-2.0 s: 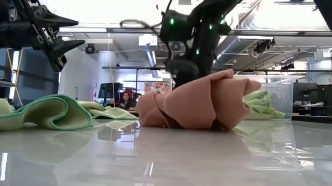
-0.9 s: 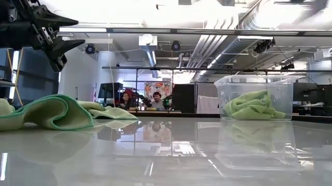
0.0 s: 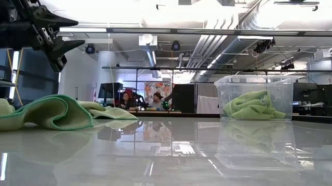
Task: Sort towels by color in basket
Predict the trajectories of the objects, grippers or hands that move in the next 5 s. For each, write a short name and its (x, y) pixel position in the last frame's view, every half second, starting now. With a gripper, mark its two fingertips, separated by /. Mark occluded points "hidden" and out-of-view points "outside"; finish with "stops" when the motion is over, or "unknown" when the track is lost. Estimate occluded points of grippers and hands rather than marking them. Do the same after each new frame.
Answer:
green towel with teal trim: (44, 114) (44, 114) (44, 114) (44, 114) (44, 114) (44, 114) (44, 114) (44, 114) (48, 116) (51, 116) (55, 116)

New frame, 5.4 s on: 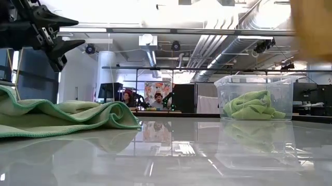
right gripper: outside outside outside outside outside outside outside outside (208, 4)/(215, 15) (127, 21)/(139, 42) (54, 43)/(72, 60)

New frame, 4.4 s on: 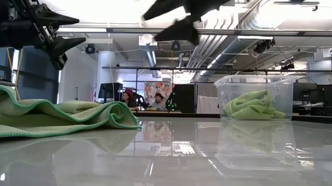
green towel with teal trim: (58, 117) (58, 117) (58, 117) (59, 120) (65, 120) (144, 99) (209, 81) (220, 71) (153, 89) (207, 105) (239, 114)
left gripper: (80, 21)/(87, 39) (80, 21)/(87, 39) (80, 21)/(87, 39) (80, 21)/(86, 39) (80, 21)/(86, 40) (84, 27)/(88, 45) (88, 32)/(89, 49) (88, 33)/(89, 49) (89, 34)/(89, 50) stops
right gripper: (143, 18)/(154, 39) (64, 36)/(81, 54) (13, 73)/(38, 83) (10, 110)/(31, 115) (57, 113)/(63, 115) (124, 82)/(129, 83) (186, 56)/(190, 56) (226, 44)/(231, 44) (163, 52)/(168, 52) (175, 54)/(181, 54) (184, 59)/(192, 59)

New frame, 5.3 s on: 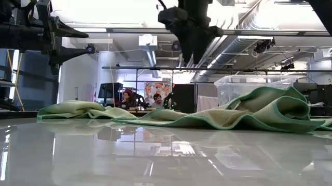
green towel with teal trim: (240, 113) (240, 113) (240, 113) (240, 113) (240, 113) (240, 113) (229, 112) (210, 113) (197, 114) (197, 115) (179, 106)
right gripper: (186, 64)/(196, 65) (154, 104)/(163, 104) (144, 108)/(153, 112) (143, 108)/(150, 112) (145, 101)/(155, 104) (153, 120)/(164, 116) (156, 102)/(159, 100) (141, 104)/(145, 103) (131, 110)/(139, 108) (133, 123)/(150, 116) (125, 97)/(133, 94)

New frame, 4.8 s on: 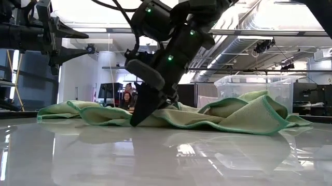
green towel with teal trim: (195, 116) (148, 87) (132, 69) (149, 93) (150, 105) (146, 110) (152, 106) (162, 96) (173, 86) (152, 94) (150, 100)
right gripper: (132, 126)/(141, 121) (112, 40)/(118, 39) outside (147, 71)/(151, 70) (141, 67)/(148, 73) (169, 83)/(180, 90) (185, 87)/(196, 91) (179, 71)/(187, 74) (173, 56)/(178, 57) (164, 64)/(169, 65) (167, 67)/(177, 73)

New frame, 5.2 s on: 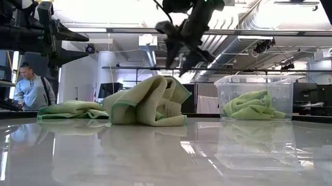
green towel with teal trim: (148, 102) (148, 103) (148, 111) (190, 72) (231, 32) (248, 60) (249, 87) (252, 96) (255, 96) stops
left gripper: (89, 40)/(89, 54) (89, 40)/(89, 54) (89, 40)/(89, 54) (89, 40)/(89, 54) (89, 40)/(89, 54) (90, 44)/(88, 57) (88, 47)/(85, 59) stops
right gripper: (168, 69)/(179, 77) (141, 85)/(166, 90) (146, 113)/(162, 114) (191, 63)/(201, 64) (236, 13)/(241, 13) (247, 41)/(252, 41) (246, 79)/(251, 79) (251, 71)/(255, 71) (253, 66)/(258, 66) (254, 75)/(258, 75) (238, 56)/(240, 55)

